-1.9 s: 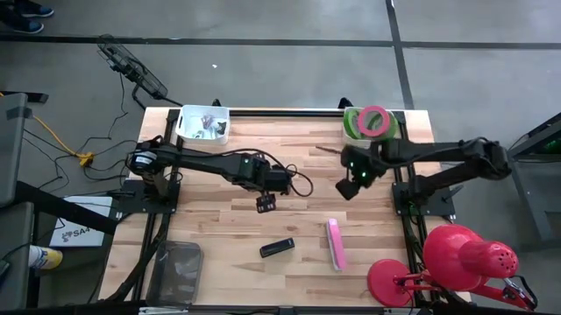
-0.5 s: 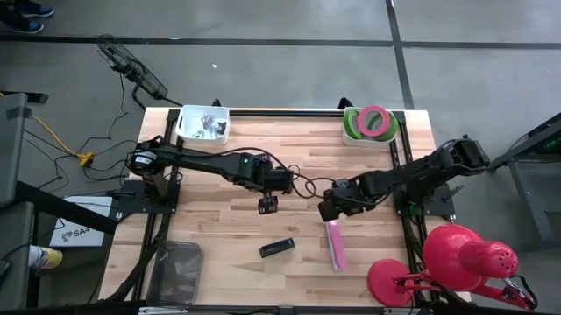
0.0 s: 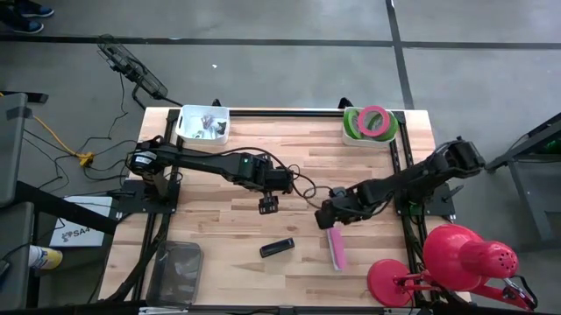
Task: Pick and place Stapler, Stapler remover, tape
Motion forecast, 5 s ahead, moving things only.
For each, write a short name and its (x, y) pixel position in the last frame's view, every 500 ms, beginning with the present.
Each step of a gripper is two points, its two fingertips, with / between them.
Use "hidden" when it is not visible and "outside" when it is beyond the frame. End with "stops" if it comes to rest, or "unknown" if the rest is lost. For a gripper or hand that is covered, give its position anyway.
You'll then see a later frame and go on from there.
pink stapler: (336, 244) (336, 244) (339, 244) (337, 232) (329, 200) (322, 162) (317, 126) (312, 89) (298, 91) (289, 90) (284, 87)
robot's left gripper: (272, 175)/(274, 195) (271, 175)/(274, 195) (271, 175)/(274, 195) (271, 175)/(274, 194) (262, 148)/(268, 167) (270, 125)/(278, 142) (288, 95)/(293, 110) (292, 83)/(295, 99) (293, 86)/(295, 103) stops
robot's right gripper: (325, 224)/(341, 221) (326, 235)/(341, 231) (331, 235)/(339, 232) (323, 225)/(331, 222) (317, 191)/(324, 187) (303, 136)/(309, 129) (304, 99)/(307, 89) (305, 86)/(305, 74) (293, 90)/(292, 78) (287, 84)/(286, 72) (281, 83)/(280, 71)

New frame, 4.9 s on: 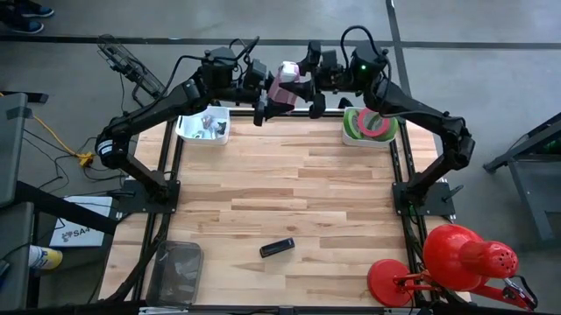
pink stapler: (284, 88) (283, 87) (282, 86) (283, 86) (283, 86) (271, 82) (241, 91) (216, 128) (203, 170) (194, 210) (187, 242)
robot's left gripper: (294, 90)/(295, 106) (294, 91)/(295, 106) (294, 92)/(295, 101) (294, 93)/(294, 99) (293, 94)/(294, 101) (282, 86)/(284, 93) (244, 92)/(248, 97) (215, 143)/(218, 148) (204, 176)/(209, 181) (192, 219)/(199, 223) (185, 255)/(192, 255)
robot's right gripper: (281, 84)/(281, 72) (281, 79)/(281, 67) (280, 80)/(280, 68) (280, 80)/(280, 69) (280, 81)/(280, 64) (290, 67)/(297, 48) (296, 70)/(305, 54) (297, 79)/(305, 63) (298, 85)/(306, 69) (299, 89)/(307, 73) (298, 91)/(306, 75)

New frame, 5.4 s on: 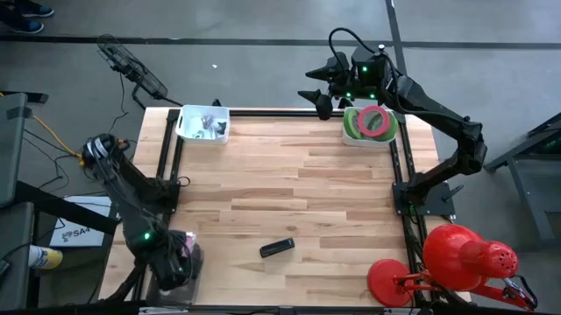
clear gray plastic bin: (175, 274) (175, 272) (176, 263) stops
robot's left gripper: (173, 272)/(181, 273) (168, 277)/(175, 279) (170, 266)/(178, 268) (168, 263)/(180, 267) (166, 259)/(180, 265) (162, 245)/(175, 251) (183, 227)/(194, 233) (197, 217)/(206, 224) (204, 212)/(212, 217) (210, 204)/(219, 209) (212, 207)/(221, 212)
robot's right gripper: (299, 93)/(306, 76) (299, 95)/(307, 79) (302, 101)/(309, 86) (304, 100)/(312, 86) (304, 102)/(313, 88) (306, 107)/(314, 93) (299, 142)/(304, 126) (298, 198)/(294, 180) (299, 223)/(293, 205) (289, 237)/(282, 220) (294, 255)/(285, 240)

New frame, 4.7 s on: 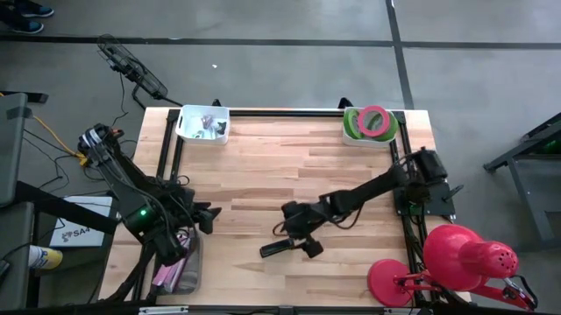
small black stapler: (277, 248) (277, 248) (277, 248) (277, 245) (274, 229) (269, 192) (268, 166) (269, 152) (270, 150) stops
robot's left gripper: (212, 204)/(221, 208) (212, 207)/(221, 212) (212, 207)/(222, 212) (212, 207)/(221, 213) (213, 207)/(222, 212) (216, 197)/(225, 204) (235, 183)/(244, 193) (262, 155)/(270, 168) (270, 148)/(276, 162) (268, 144)/(276, 158) (268, 143)/(275, 157)
robot's right gripper: (290, 248)/(281, 232) (293, 255)/(285, 240) (288, 250)/(281, 234) (286, 246)/(283, 239) (284, 234)/(282, 227) (280, 198)/(279, 191) (278, 172)/(277, 164) (281, 160)/(279, 153) (283, 155)/(280, 148) (280, 160)/(278, 152) (281, 155)/(279, 148)

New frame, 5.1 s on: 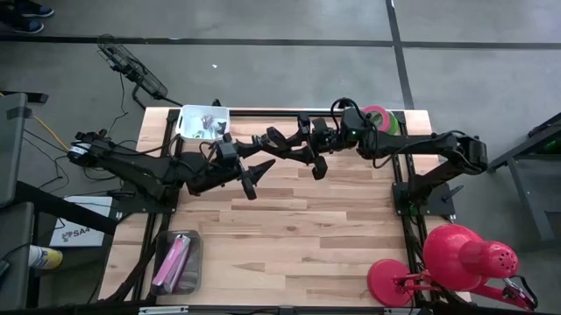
small black stapler: (270, 145) (269, 151) (265, 155) (262, 157) (261, 157) (250, 166) (230, 185) (203, 223) (192, 248) (190, 260) (189, 268)
robot's left gripper: (268, 143)/(275, 157) (267, 143)/(275, 157) (269, 146)/(276, 160) (271, 149)/(274, 157) (271, 150)/(274, 157) (263, 142)/(268, 148) (235, 164)/(238, 169) (206, 215)/(210, 219) (190, 240)/(196, 244) (185, 254)/(191, 256) (184, 260)/(191, 262)
robot's right gripper: (281, 154)/(279, 147) (280, 159)/(278, 151) (276, 165)/(273, 158) (276, 166)/(274, 159) (276, 168)/(274, 161) (283, 166)/(277, 151) (297, 153)/(294, 139) stops

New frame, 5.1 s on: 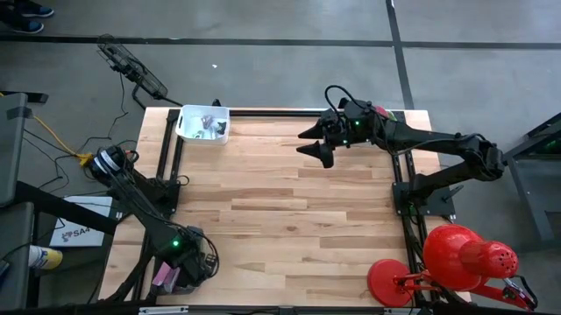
robot's left gripper: (186, 262)/(193, 264) (182, 261)/(194, 267) (187, 248)/(199, 254) (206, 191)/(215, 197) (221, 152)/(230, 159) (213, 140)/(221, 147) (214, 150)/(219, 155) (207, 148)/(213, 152) (201, 146)/(208, 149) (203, 148)/(210, 153) (209, 155)/(215, 160)
robot's right gripper: (297, 149)/(298, 137) (297, 151)/(299, 139) (298, 151)/(299, 139) (310, 143)/(314, 130) (320, 158)/(322, 146) (333, 158)/(335, 149) (335, 153)/(337, 144) (333, 154)/(334, 146) (344, 149)/(345, 142) stops

